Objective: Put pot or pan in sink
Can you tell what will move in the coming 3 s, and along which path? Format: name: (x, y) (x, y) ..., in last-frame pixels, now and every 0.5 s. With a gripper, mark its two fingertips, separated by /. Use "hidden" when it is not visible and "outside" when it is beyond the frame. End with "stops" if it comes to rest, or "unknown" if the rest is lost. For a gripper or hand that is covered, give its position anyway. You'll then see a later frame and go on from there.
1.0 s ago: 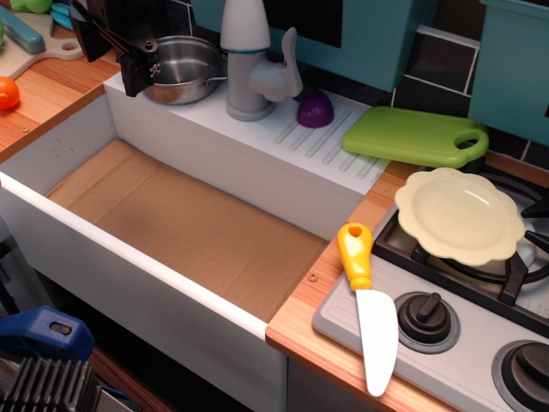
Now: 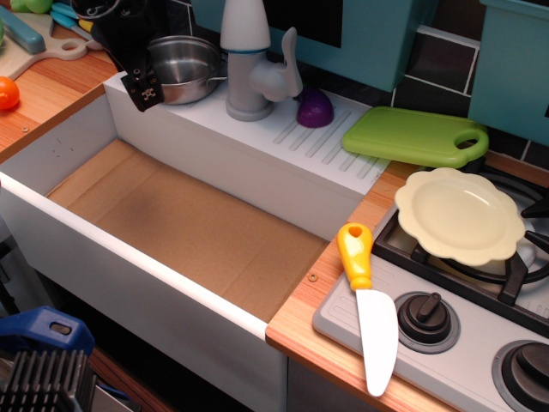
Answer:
small steel pot: (178, 70) (178, 70) (176, 70) (168, 73) (140, 88) (126, 129) (122, 142)
black robot gripper: (127, 60)/(152, 93) (150, 64)/(166, 93) (161, 75)/(170, 96) (159, 84)/(167, 101) (149, 100)/(163, 119) (147, 140)/(163, 159) (150, 160)/(165, 174)

